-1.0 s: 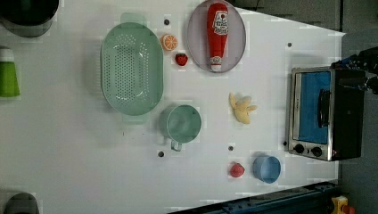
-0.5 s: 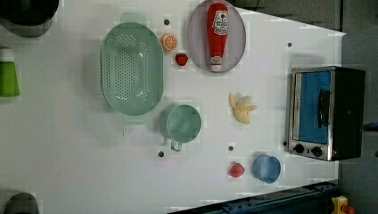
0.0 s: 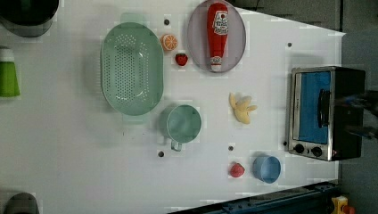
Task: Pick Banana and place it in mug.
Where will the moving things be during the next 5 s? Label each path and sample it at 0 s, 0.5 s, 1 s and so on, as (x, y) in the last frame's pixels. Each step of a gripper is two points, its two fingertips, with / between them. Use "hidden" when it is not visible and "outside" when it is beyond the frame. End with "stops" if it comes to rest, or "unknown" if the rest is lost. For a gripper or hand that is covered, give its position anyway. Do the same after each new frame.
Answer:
peeled yellow toy banana: (242, 109) (242, 109) (242, 109) (241, 109) (242, 109) (256, 105) (285, 105) (326, 104) (292, 113) (239, 125) (203, 129)
black robot gripper: (335, 102)/(344, 129) (266, 115)/(283, 132) (247, 108)/(264, 121) (234, 113)/(251, 123) (234, 110)/(247, 119) (248, 108)/(257, 115) (276, 110)/(287, 117) (317, 110)/(326, 121) (282, 120)/(293, 130) (229, 131)/(241, 141) (193, 134)/(207, 145)

